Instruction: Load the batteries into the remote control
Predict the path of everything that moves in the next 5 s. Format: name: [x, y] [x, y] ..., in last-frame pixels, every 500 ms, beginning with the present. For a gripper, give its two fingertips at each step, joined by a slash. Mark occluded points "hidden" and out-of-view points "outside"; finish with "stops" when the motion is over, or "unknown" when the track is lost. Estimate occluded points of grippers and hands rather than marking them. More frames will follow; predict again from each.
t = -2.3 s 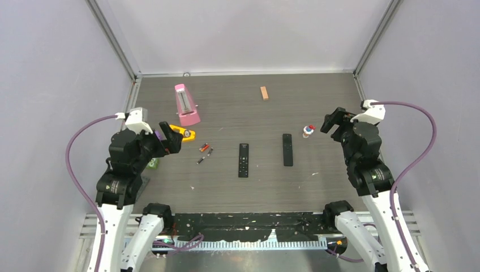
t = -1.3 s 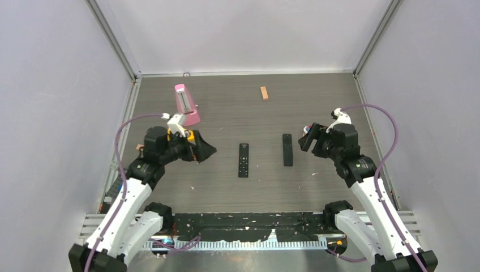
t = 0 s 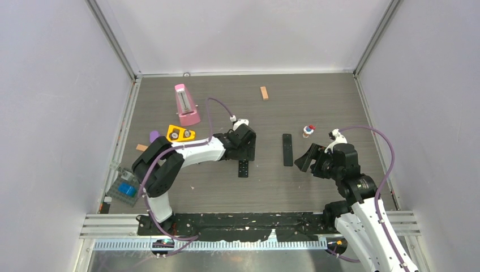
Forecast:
black remote control: [244, 160] [243, 160] [244, 159] [250, 161] [254, 161] [254, 160] [258, 157] [261, 159] [261, 160] [257, 157] [255, 157]
robot's left gripper: [234, 154]/[252, 156] [240, 154]/[248, 155] [242, 152]/[249, 153] [257, 147]/[262, 151] [259, 150]/[264, 157] [258, 149]/[263, 155] [250, 142]/[263, 159] [248, 155]/[259, 173] [248, 160]/[250, 164] [247, 164]/[249, 167] [248, 167]/[250, 171]
robot's right gripper: [296, 162]/[310, 167] [295, 163]/[309, 168] [290, 161]/[304, 164] [274, 148]/[283, 150] [262, 141]/[276, 143] [260, 144]/[267, 146] [264, 145]/[266, 147] [267, 152]/[269, 155] [267, 153]/[269, 156] [265, 147]/[273, 161] [272, 154]/[285, 148]

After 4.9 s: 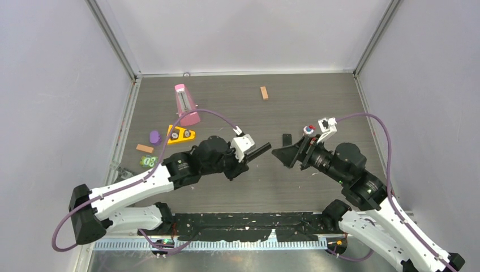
black remote control: [254, 154] [258, 176] [256, 174] [250, 167] [249, 159] [248, 159] [247, 157] [244, 157] [242, 156] [239, 152] [234, 150]
black battery cover: hidden [269, 173] [266, 172] [261, 166] [260, 159] [259, 159] [257, 157] [255, 157] [252, 156] [250, 152] [249, 151]
robot's left gripper: [246, 165]/[249, 168] [252, 185]/[252, 189] [249, 185]/[249, 189] [245, 170]/[246, 179] [244, 155]/[245, 161] [244, 155]/[244, 156] [244, 157]/[244, 158] [243, 156]/[244, 157] [238, 154]/[238, 155] [232, 149]/[233, 149] [230, 149]/[231, 149]
robot's right gripper: [272, 151]/[284, 149] [263, 172]/[269, 153] [262, 175]/[262, 172] [260, 167]/[260, 165] [256, 161]/[256, 159] [254, 161]/[255, 159] [253, 160]/[253, 159] [249, 157]/[250, 155] [247, 155]/[247, 154] [246, 150]/[249, 148] [247, 151]/[249, 151]

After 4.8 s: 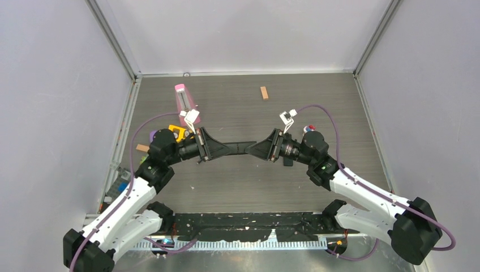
black remote control: [238, 148] [230, 152] [221, 155] [221, 158] [226, 164] [227, 171] [222, 169] [217, 146] [215, 142] [208, 139] [170, 138]
black battery cover: [249, 147] [249, 156] [248, 165] [250, 174] [251, 178] stops
robot's left gripper: [232, 149]/[233, 149] [230, 151]/[231, 151] [223, 156]/[225, 155] [218, 157]/[221, 156] [226, 162]/[227, 164] [223, 172]/[224, 175] [219, 163]/[221, 174] [216, 142]/[220, 147] [217, 138]/[220, 140] [212, 134]/[213, 134] [167, 136]/[169, 136]
robot's right gripper: [246, 149]/[249, 149] [247, 153]/[249, 153] [246, 153]/[253, 154] [247, 158]/[256, 159] [242, 168]/[248, 157] [236, 181]/[236, 175] [231, 178]/[231, 176] [226, 159]/[226, 158] [223, 158]/[223, 157] [222, 159]/[223, 155] [200, 143]/[215, 143]

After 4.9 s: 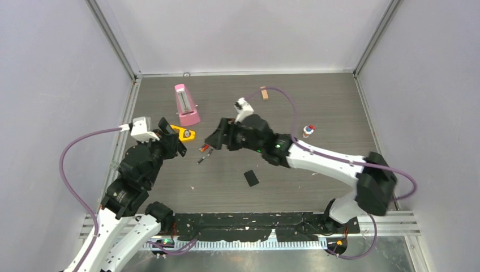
black remote control: [173, 137] [159, 143] [147, 148] [144, 148] [141, 149] [152, 149] [188, 149] [209, 148] stops
small dark battery: [201, 160] hidden hidden hidden hidden hidden hidden [229, 160] hidden hidden hidden
robot's left gripper: [173, 134]/[176, 133] [150, 143]/[153, 142] [148, 146]/[151, 145] [143, 148]/[146, 147] [142, 148]/[145, 147] [154, 147]/[157, 146] [192, 145]/[194, 145] [212, 144]/[214, 144] stops
robot's right gripper: [206, 142]/[220, 141] [207, 163]/[218, 164] [198, 160]/[209, 162] [197, 158]/[207, 159] [206, 157]/[209, 157] [218, 161]/[219, 160] [226, 143]/[227, 142] [225, 152]/[226, 151] [218, 156]/[219, 154] [214, 155]/[215, 154] [213, 154]/[214, 153]

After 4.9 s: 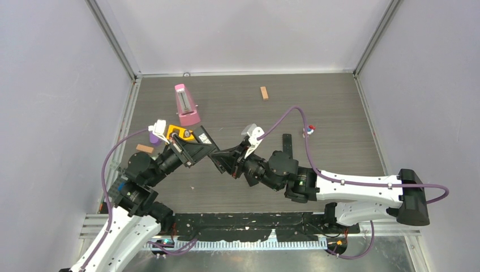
small dark battery: hidden hidden hidden hidden hidden [221, 165] [221, 166] [222, 166] hidden [217, 164] [211, 160]
robot's left gripper: [214, 145]/[214, 145] [211, 145]/[212, 144] [211, 144]/[212, 144] [212, 143]/[213, 143] [214, 144]/[215, 144] [215, 146]/[215, 147] [216, 147]/[216, 147] [216, 146]/[216, 146] [216, 145]/[216, 145] [214, 145]/[214, 144] [204, 142]/[206, 142]
robot's right gripper: [213, 154]/[214, 153] [213, 156]/[214, 155] [211, 158]/[214, 154] [209, 157]/[218, 149] [208, 155]/[225, 142] [214, 156]/[230, 153] [213, 158]/[225, 159] [213, 159]/[221, 160] [215, 158]/[218, 159] [213, 159]/[221, 160] [229, 148]/[240, 146]

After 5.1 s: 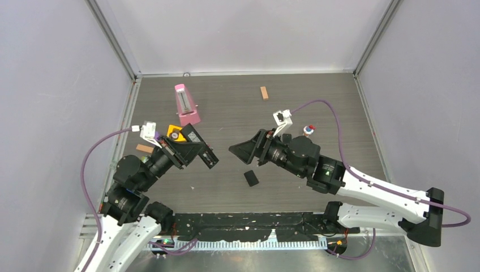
black remote control: [199, 146] [171, 151] [159, 154] [157, 155] [174, 157] [197, 159] [216, 159] [221, 159] stops
small dark battery: [210, 159] [182, 163] [170, 165] [169, 166] [183, 168] [204, 171] [222, 171] [227, 171] [227, 171] [227, 169] [226, 168]
robot's left gripper: [202, 141]/[203, 142] [167, 146]/[170, 146] [161, 150]/[163, 150] [158, 151]/[160, 150] [167, 153]/[169, 152] [206, 156]/[207, 156] [220, 155]/[221, 154] [223, 155]/[223, 154] [223, 155]/[223, 154] [223, 154]/[223, 152] [222, 151]/[221, 150]
robot's right gripper: [230, 148]/[242, 146] [209, 146]/[221, 145] [206, 152]/[215, 151] [209, 152]/[215, 151] [224, 155]/[225, 155] [241, 153]/[243, 152] [234, 166]/[235, 165] [232, 170]/[234, 168] [230, 171]/[234, 167] [227, 170]/[239, 162] [230, 170]/[246, 161]

